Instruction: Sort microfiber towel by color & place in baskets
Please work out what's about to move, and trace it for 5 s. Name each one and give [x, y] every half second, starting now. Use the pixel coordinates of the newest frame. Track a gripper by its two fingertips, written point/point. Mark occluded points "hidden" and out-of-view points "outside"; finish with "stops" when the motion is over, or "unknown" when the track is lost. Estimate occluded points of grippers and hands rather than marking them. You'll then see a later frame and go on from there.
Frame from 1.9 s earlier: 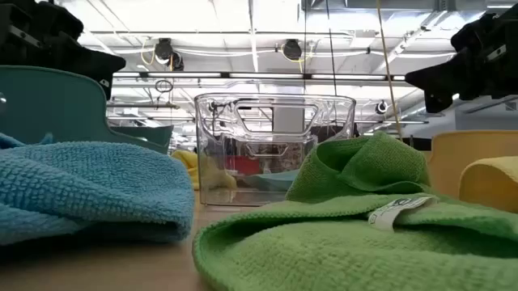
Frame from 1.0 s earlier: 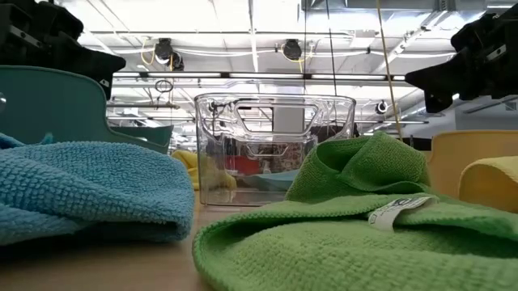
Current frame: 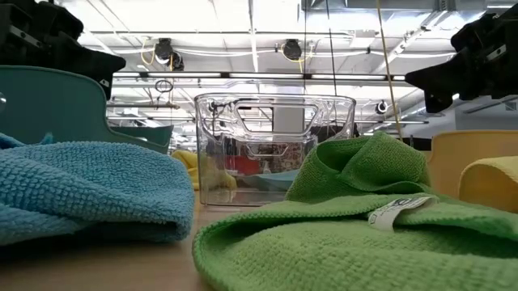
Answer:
robot's left gripper: [122, 62]/[121, 62] [122, 62]/[121, 62] [122, 62]/[121, 62] [122, 62]/[121, 62] [122, 62]/[121, 62] [122, 62]/[121, 62] [122, 62]/[121, 62] [123, 62]/[123, 61] [123, 62]/[123, 62] [127, 64]/[126, 64] [130, 71]/[130, 70]
robot's right gripper: [405, 80]/[405, 80] [405, 80]/[405, 80] [405, 80]/[405, 80] [405, 78]/[405, 78] [405, 78]/[405, 78] [405, 78]/[405, 78] [413, 27]/[413, 27] outside outside [364, 94]/[364, 94] [365, 151]/[373, 151]

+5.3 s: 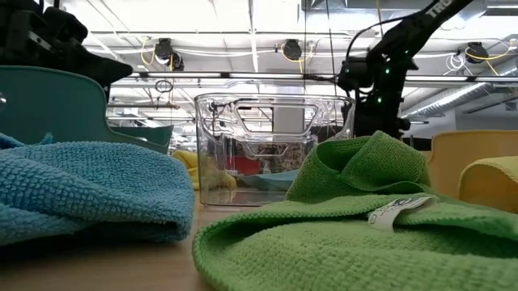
green microfiber towel: hidden hidden hidden hidden [333, 64] [278, 44] [226, 48] [211, 47] [227, 41] [234, 36] [232, 28]
robot's left gripper: [129, 70]/[128, 70] [129, 81]/[129, 81] [129, 85]/[129, 85] [133, 60]/[132, 59] [136, 37]/[132, 31] [150, 14]/outside outside [205, 17]/outside [209, 26]/[203, 11] [210, 16]/[210, 16] [212, 7]/[211, 7]
robot's right gripper: [366, 167]/[380, 163] [377, 199]/[393, 193] [386, 201]/[388, 200] [359, 144]/[360, 144] [325, 46]/[325, 46] [263, 20]/[264, 20] [213, 25]/[214, 25] [218, 22]/[219, 22] [212, 11]/[222, 13] [205, 5]/[224, 17] outside/[229, 16]

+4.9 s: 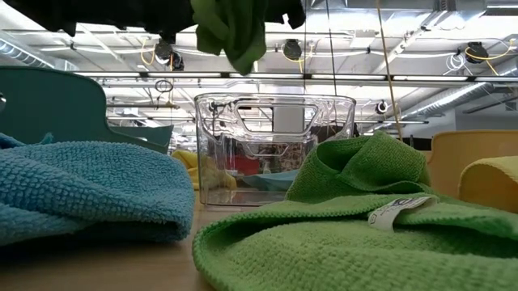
green microfiber towel: [232, 28] [231, 27] [234, 28] [271, 27] [323, 27] [352, 25] [376, 23] [396, 23] [411, 34] [429, 76] [442, 121]
robot's left gripper: [211, 10]/[211, 10] [211, 6]/[211, 5] outside [211, 15]/outside [210, 20]/[201, 2] [207, 21]/[192, 2] [206, 20]/[191, 1] [205, 25]/[190, 6] stops
robot's right gripper: outside/[230, 19] outside/[229, 19] [220, 16]/[223, 18] [263, 17]/[263, 18] [309, 20]/[310, 21] [328, 30]/[328, 31] [356, 8]/[356, 9] [382, 21]/[382, 22] [388, 30]/[388, 31] [413, 89]/[413, 89] [414, 134]/[414, 133]

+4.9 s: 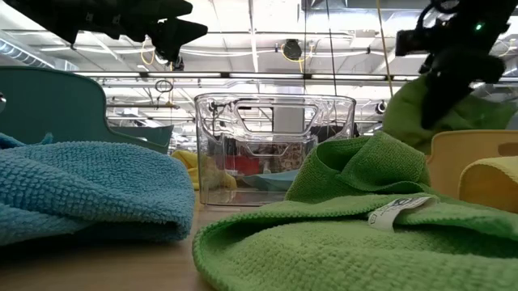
green microfiber towel: [441, 117] [446, 137] [453, 144] [456, 147] [457, 157] stops
green towel with white tag: [367, 229] [367, 229] [367, 229] [367, 229] [367, 229] [367, 229] [367, 229] [367, 229] [369, 232] [407, 211] [343, 126]
robot's right gripper: [420, 128]/[419, 128] [426, 154]/[428, 152] [437, 134]/[439, 133] [440, 113]/[440, 113] [459, 157]/[459, 157] [423, 85]/[423, 86] [419, 126]/[407, 133] [412, 170]/[387, 166] [439, 240]/[402, 220] [434, 203]/[432, 203] [377, 38]/[376, 40]

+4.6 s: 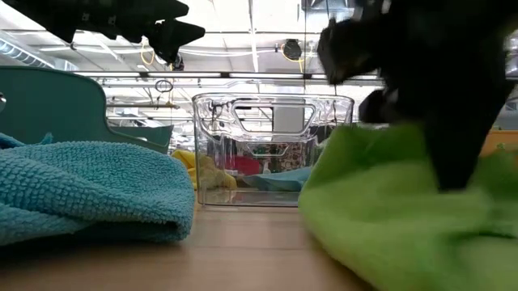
green towel with white tag: [417, 206] [325, 106] [245, 26] [213, 22] [200, 24] [200, 27] [202, 30] [201, 28] [198, 29] [206, 32] [239, 42]
robot's left gripper: [202, 30]/[186, 10] [202, 11]/outside outside outside outside outside outside outside outside outside outside
robot's right gripper: [451, 180]/[446, 181] [363, 11]/[362, 14] outside outside outside outside outside outside outside outside [247, 12]/[249, 12]

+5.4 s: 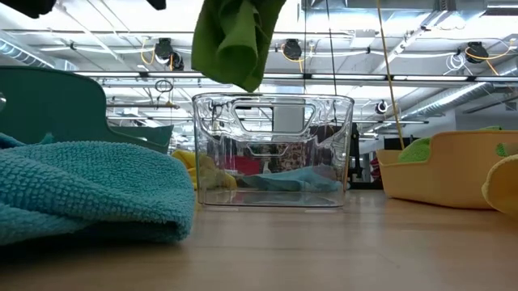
green towel with white tag: [236, 41] [240, 38] [243, 38] [242, 37] [233, 34] [207, 26] [212, 20] [207, 16] [350, 41] [453, 78] [461, 107]
robot's right gripper: outside outside outside outside outside outside outside outside [342, 12]/[342, 13] [430, 62]/[431, 62] [447, 108]/[448, 108]

